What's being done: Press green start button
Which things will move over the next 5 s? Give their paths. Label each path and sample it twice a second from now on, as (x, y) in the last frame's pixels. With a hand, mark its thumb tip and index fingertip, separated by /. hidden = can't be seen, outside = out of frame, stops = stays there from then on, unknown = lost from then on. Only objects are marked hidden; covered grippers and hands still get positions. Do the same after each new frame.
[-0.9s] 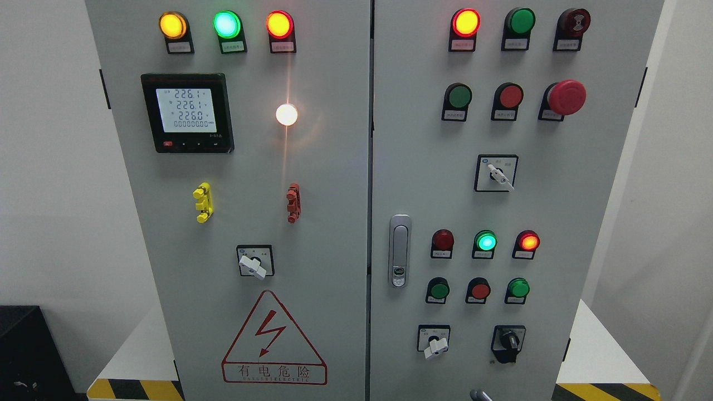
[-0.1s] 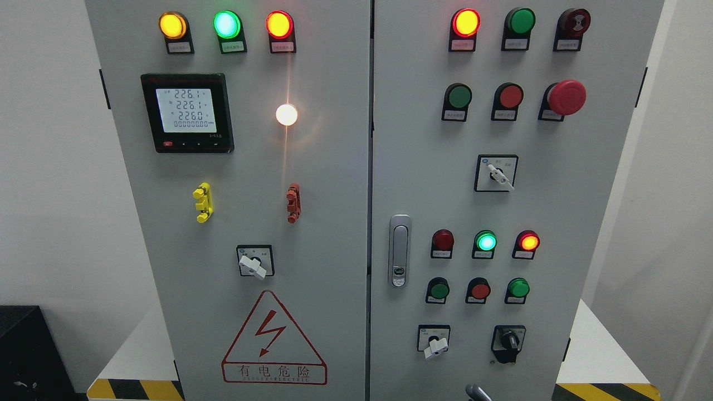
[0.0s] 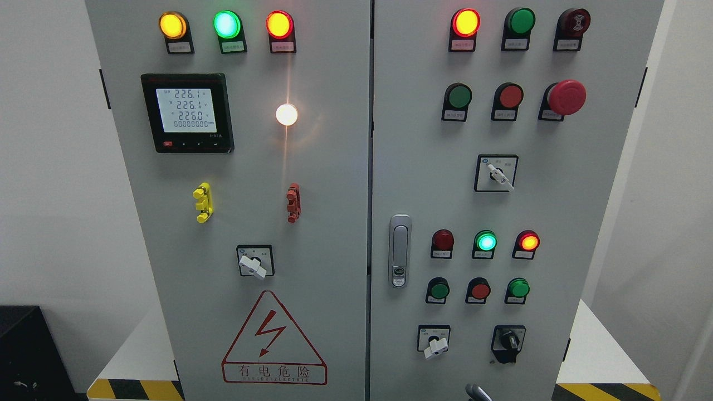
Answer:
grey robot hand: (457, 400)/(470, 389) (461, 400)/(485, 381) (461, 400)/(494, 368) (448, 400)/(478, 350) (440, 395)/(474, 330) (436, 386)/(471, 311) (432, 376)/(463, 303) (423, 374)/(452, 303) (420, 369)/(447, 299) (418, 362)/(444, 295) (416, 358)/(441, 293)

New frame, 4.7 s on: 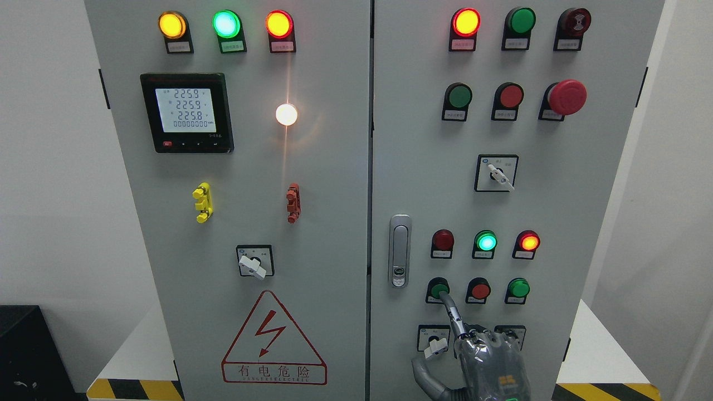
grey robot hand: (417, 359)/(442, 294) (415, 358)/(441, 293) (414, 357)/(439, 291) (413, 356)/(439, 291) (411, 356)/(437, 291) (413, 361)/(438, 294) (420, 372)/(445, 305) (431, 388)/(465, 321) (445, 400)/(484, 331) (463, 400)/(490, 335) (481, 400)/(496, 331)

